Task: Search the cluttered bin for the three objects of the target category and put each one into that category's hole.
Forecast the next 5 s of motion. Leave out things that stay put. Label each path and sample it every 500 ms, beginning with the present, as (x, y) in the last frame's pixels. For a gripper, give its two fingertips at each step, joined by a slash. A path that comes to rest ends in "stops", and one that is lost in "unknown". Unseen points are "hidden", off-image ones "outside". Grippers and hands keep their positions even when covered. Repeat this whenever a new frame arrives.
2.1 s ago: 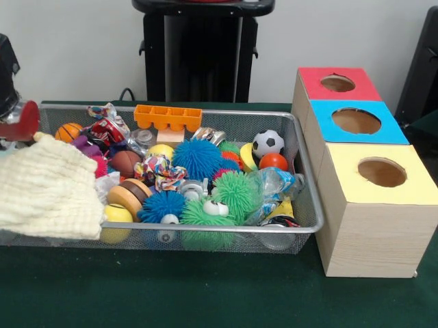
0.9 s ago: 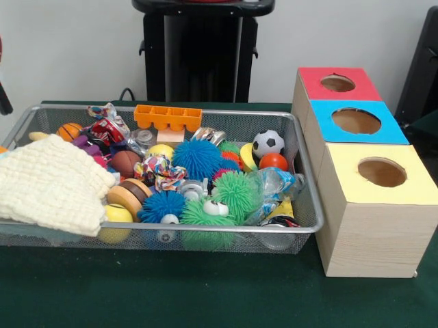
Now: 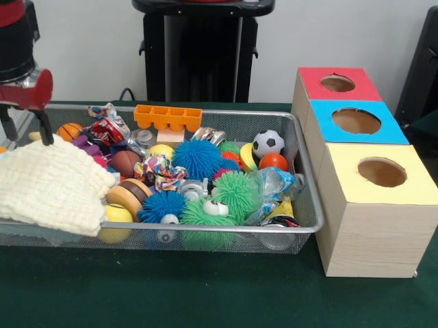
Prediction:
gripper: (38, 144)/(12, 141) (56, 143)/(31, 140) (72, 127)/(50, 125) (61, 122)/(40, 119) (56, 129)/(36, 126) (62, 153)/(41, 151) (66, 155)/(45, 154) (56, 152)/(36, 150) (56, 152)/(36, 150) (57, 151)/(37, 149) (53, 142)/(34, 140)

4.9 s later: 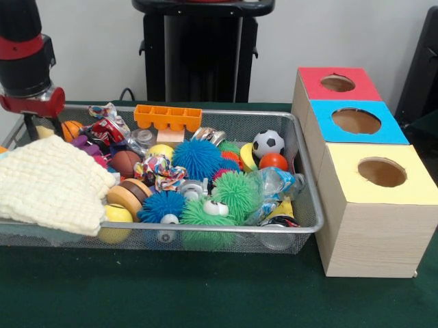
yellow plush toy with loop: (45, 135) (44, 136) (45, 137) (46, 139) (44, 140) hidden hidden (40, 143) (40, 113) (34, 91) (31, 86)
gripper: (54, 144)/(35, 142) (50, 133)/(31, 130) (54, 135)/(35, 132) (55, 142)/(35, 140) (55, 150)/(34, 148) (55, 163)/(34, 162) (46, 166)/(46, 166) (44, 163)/(44, 163) (40, 121)/(40, 121) (32, 103)/(31, 103) (28, 99)/(28, 99)

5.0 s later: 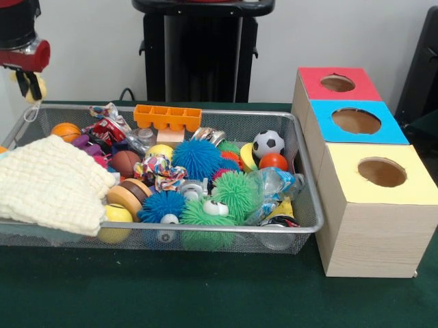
yellow plush toy with loop: (31, 86) (47, 88) (88, 89) (142, 88) (205, 72) (254, 55) (273, 57) (283, 68) (306, 62) (323, 58) (326, 60)
gripper: (28, 99)/(28, 99) (45, 99)/(45, 99) (83, 107)/(83, 107) (145, 106)/(145, 106) (215, 90)/(215, 90) (260, 74)/(260, 74) (278, 72)/(278, 72) (286, 84)/(285, 84) (307, 76)/(307, 76) (329, 70)/(329, 70) (327, 74)/(327, 74)

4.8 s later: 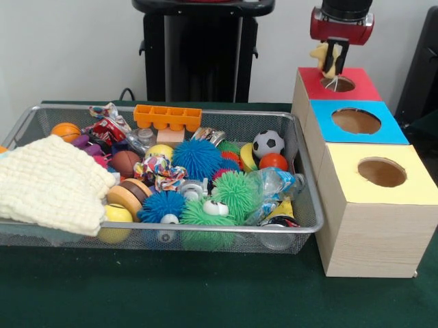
yellow plush toy with loop: (326, 59) (326, 64) (327, 66) (328, 68) (328, 71) (330, 77) (331, 81) (332, 85) (334, 87) stops
gripper: (328, 72)/(328, 72) (327, 78)/(326, 78) (327, 81)/(327, 81) (327, 83)/(327, 83) (328, 85)/(328, 85) (327, 94)/(327, 94) (329, 98)/(329, 97) (330, 101)/(330, 101) (333, 106)/(333, 106) stops

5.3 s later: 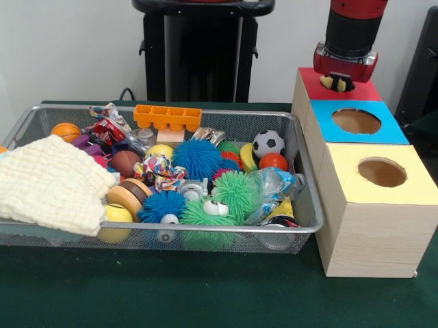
yellow plush toy with loop: (335, 88) (336, 87) (337, 83) (335, 81) (335, 82) (335, 83) (333, 81) stops
gripper: (333, 106)/(333, 106) (334, 102)/(334, 102) (339, 100)/(322, 97) (339, 100)/(322, 97) (334, 100)/(334, 100) (335, 100)/(330, 99) (338, 99)/(322, 95) (338, 99)/(322, 95) (334, 96)/(330, 95) stops

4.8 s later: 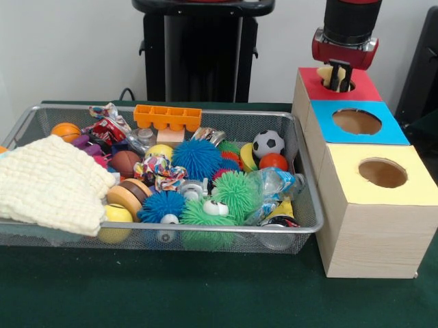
gripper: (333, 94)/(333, 94) (336, 94)/(326, 91) (340, 93)/(323, 89) (332, 92)/(332, 92) (333, 92)/(333, 92) (336, 90)/(327, 88) (340, 90)/(323, 86) (335, 89)/(330, 87) (334, 87)/(334, 87) (335, 87)/(332, 86) (352, 90)/(328, 86)

